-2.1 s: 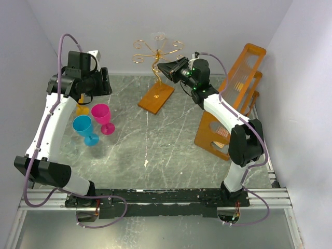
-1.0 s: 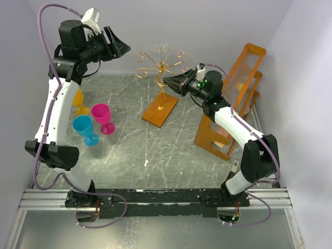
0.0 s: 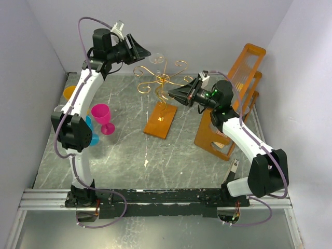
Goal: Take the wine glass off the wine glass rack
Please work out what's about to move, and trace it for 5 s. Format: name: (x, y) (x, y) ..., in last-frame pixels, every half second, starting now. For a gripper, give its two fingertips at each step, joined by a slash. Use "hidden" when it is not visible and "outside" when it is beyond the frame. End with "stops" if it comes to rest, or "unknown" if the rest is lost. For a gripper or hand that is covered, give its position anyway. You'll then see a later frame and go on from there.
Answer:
clear wine glass: (158, 70) (159, 70) (160, 70) (160, 69) (161, 69) (163, 68) (165, 67) (166, 68) (164, 68) (147, 68) (120, 55)
robot's left gripper: (145, 58)/(151, 54) (155, 60)/(160, 57) (158, 59)/(159, 58) (158, 58)/(159, 57) (160, 57)/(161, 57) (163, 54)/(163, 54) (165, 54)/(165, 54) (167, 56)/(167, 56) (164, 55)/(164, 55) (147, 55)/(147, 55) (113, 44)/(113, 44)
robot's right gripper: (169, 92)/(169, 93) (171, 91)/(172, 93) (174, 89)/(174, 93) (179, 82)/(182, 88) (181, 83)/(187, 89) (184, 79)/(191, 87) (186, 78)/(194, 85) (187, 77)/(195, 85) (187, 77)/(195, 85) (188, 77)/(195, 84) (186, 74)/(194, 78)

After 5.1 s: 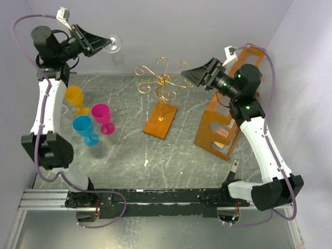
clear wine glass: (116, 53) (123, 54) (132, 58) (134, 60) (137, 63) (140, 67) (145, 69) (166, 69) (157, 82) (126, 127) (130, 136)
robot's left gripper: (111, 41)/(111, 41) (97, 41)/(97, 41) (99, 54)/(99, 54) (98, 58)/(98, 58) (103, 62)/(102, 62) (103, 63)/(102, 64) (118, 70)/(95, 72) (115, 84)/(110, 82) (71, 87)/(87, 81) (56, 94)/(76, 86) (41, 101)/(61, 89)
robot's right gripper: (182, 73)/(190, 75) (162, 66)/(167, 63) (169, 58)/(168, 53) (167, 67)/(162, 61) (166, 66)/(161, 60) (166, 68)/(165, 67) (169, 72)/(168, 71) (195, 79)/(195, 78) (171, 88)/(171, 87) (129, 127)/(129, 126) (127, 135)/(127, 135)

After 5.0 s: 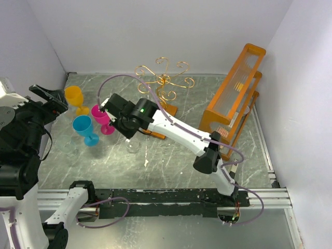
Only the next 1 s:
robot's right gripper: (127, 135)/(127, 134) (126, 138)/(128, 135) (120, 132)/(132, 119)

